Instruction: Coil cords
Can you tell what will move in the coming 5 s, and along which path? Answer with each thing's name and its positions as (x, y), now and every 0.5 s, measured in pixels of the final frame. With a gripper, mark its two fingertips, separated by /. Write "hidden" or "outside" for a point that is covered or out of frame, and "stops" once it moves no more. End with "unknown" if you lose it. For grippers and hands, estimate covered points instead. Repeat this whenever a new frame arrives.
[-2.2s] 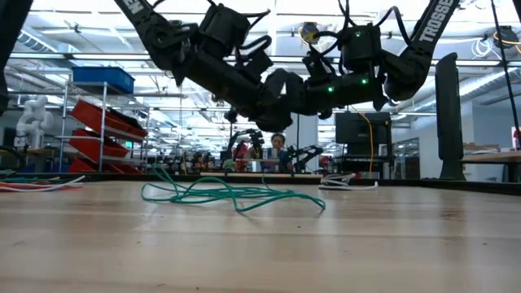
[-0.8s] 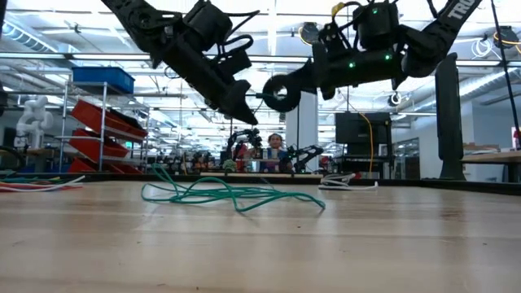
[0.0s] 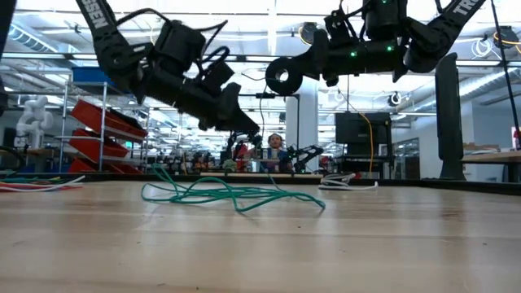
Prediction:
black spool: (284, 77) (284, 76) (284, 76) (284, 76) (283, 93) (278, 121) (278, 127) (278, 131) (278, 118) (283, 103) (288, 82)
robot's left gripper: (257, 128)/(259, 127) (264, 146)/(266, 146) (259, 153)/(262, 152) (270, 145)/(270, 145) (302, 158)/(302, 158) (308, 150)/(308, 150) (293, 122)/(293, 122) (270, 112)/(270, 112) (254, 117)/(254, 117) (263, 116)/(263, 116) (262, 125)/(265, 125)
robot's right gripper: (284, 66)/(284, 66) (284, 65)/(284, 65) (284, 65)/(284, 65) (284, 65)/(284, 65) (284, 82)/(284, 82) (280, 108)/(280, 108) (279, 116)/(279, 116) (277, 120)/(277, 120) (275, 110)/(275, 110) (280, 90)/(280, 90) (287, 70)/(287, 70)

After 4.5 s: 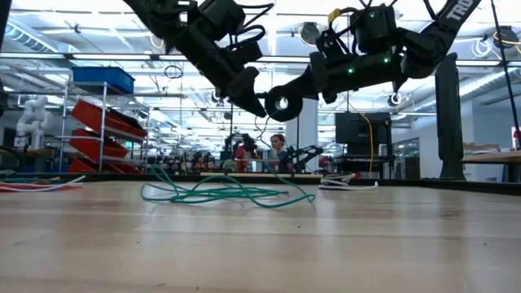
black spool: (283, 103) (288, 82) (291, 75) (291, 74) (290, 75) (289, 83) (292, 104) (294, 118) (290, 117) (289, 109) (295, 91)
robot's left gripper: (263, 116)/(263, 116) (262, 125)/(265, 125) (258, 126)/(262, 125) (258, 149)/(262, 149) (263, 140)/(263, 140) (300, 148)/(301, 148) (309, 135)/(309, 135) (292, 106)/(292, 106) (269, 110)/(269, 110) (267, 118)/(267, 119) (266, 122)/(267, 123)
robot's right gripper: (280, 90)/(280, 90) (287, 70)/(287, 70) (290, 64)/(290, 64) (290, 63)/(290, 63) (290, 61)/(290, 61) (289, 73)/(289, 73) (286, 98)/(286, 98) (291, 110)/(291, 110) (287, 105)/(287, 105) (286, 98)/(286, 98) (293, 78)/(293, 78)

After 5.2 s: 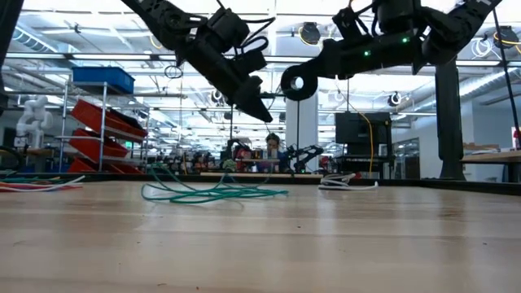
black spool: (299, 83) (304, 70) (305, 69) (305, 69) (305, 69) (305, 70) (305, 70) (301, 76) (295, 89) (291, 106) (290, 110)
robot's left gripper: (270, 120)/(271, 120) (266, 126)/(269, 125) (273, 120)/(276, 118) (276, 123)/(281, 119) (279, 128)/(284, 123) (289, 126)/(295, 120) (286, 131)/(292, 126) (288, 129)/(288, 129) (316, 152)/(316, 152) (327, 142)/(327, 142) (320, 155)/(320, 155)
robot's right gripper: (296, 71)/(296, 71) (303, 57)/(303, 57) (305, 58)/(305, 58) (304, 57)/(304, 57) (304, 57)/(304, 57) (304, 57)/(304, 57) (304, 58)/(304, 58) (304, 61)/(304, 61) (295, 75)/(295, 75) (295, 98)/(295, 98) (293, 102)/(293, 102)

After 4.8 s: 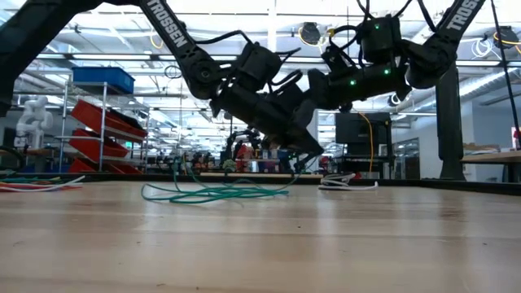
black spool: (291, 115) (290, 102) (289, 88) (288, 85) (289, 98) (290, 102) (289, 98) (289, 93) (292, 85) stops
green cord: (230, 182) (228, 180) (224, 177) (220, 175) (218, 175) stops
robot's left gripper: (323, 150)/(323, 150) (321, 145)/(321, 145) (308, 115)/(308, 115) (301, 92)/(301, 92) (295, 89)/(295, 89) (273, 94)/(273, 94) (272, 96)/(273, 96) (267, 101)/(269, 101) (259, 121)/(262, 121) (246, 136)/(250, 136) (241, 131)/(246, 132)
robot's right gripper: (294, 102)/(294, 102) (292, 100)/(292, 100) (290, 73)/(290, 73) (290, 74)/(290, 74) (290, 89)/(290, 89) (289, 92)/(289, 92) (287, 87)/(287, 87) (289, 82)/(289, 82) (293, 76)/(293, 76) stops

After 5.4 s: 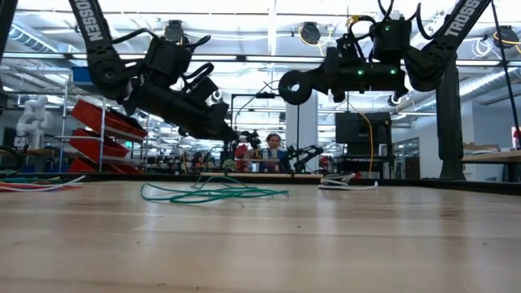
black spool: (296, 87) (295, 87) (296, 90) (297, 93) (294, 95) (288, 111) (287, 115) (287, 113) (285, 110) (284, 107) (286, 99)
green cord: (217, 179) (218, 179) (222, 180) (226, 181) (228, 182) (227, 183) (225, 183) (222, 183) stops
robot's left gripper: (235, 138)/(240, 137) (241, 134)/(241, 134) (270, 164)/(271, 164) (302, 153)/(302, 153) (318, 156)/(318, 156) (311, 163)/(311, 163) (299, 146)/(299, 146) (280, 152)/(280, 152) (270, 159)/(270, 159) (258, 173)/(258, 173) (270, 166)/(270, 166)
robot's right gripper: (296, 78)/(296, 78) (296, 78)/(296, 78) (296, 78)/(296, 78) (300, 84)/(300, 84) (297, 86)/(297, 86) (290, 108)/(290, 108) (288, 110)/(288, 110) (287, 106)/(287, 106) (286, 103)/(286, 103) (286, 96)/(286, 96) (288, 86)/(288, 86)

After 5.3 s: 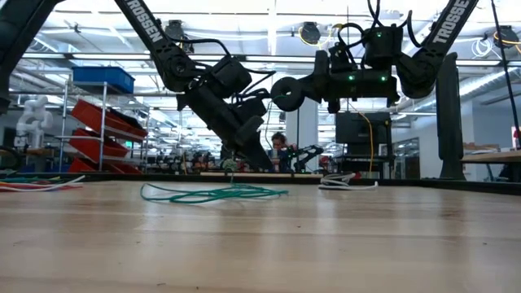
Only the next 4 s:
black spool: (287, 94) (290, 91) (292, 87) (294, 84) (294, 85) stops
robot's left gripper: (268, 168)/(270, 167) (259, 153)/(262, 152) (272, 133)/(276, 132) (281, 143)/(285, 142) (277, 145)/(282, 144) (278, 141)/(281, 141) (278, 138)/(281, 138) (283, 142)/(286, 142) (290, 133)/(290, 133)
robot's right gripper: (289, 86)/(289, 86) (293, 88)/(293, 88) (296, 76)/(296, 76) stops

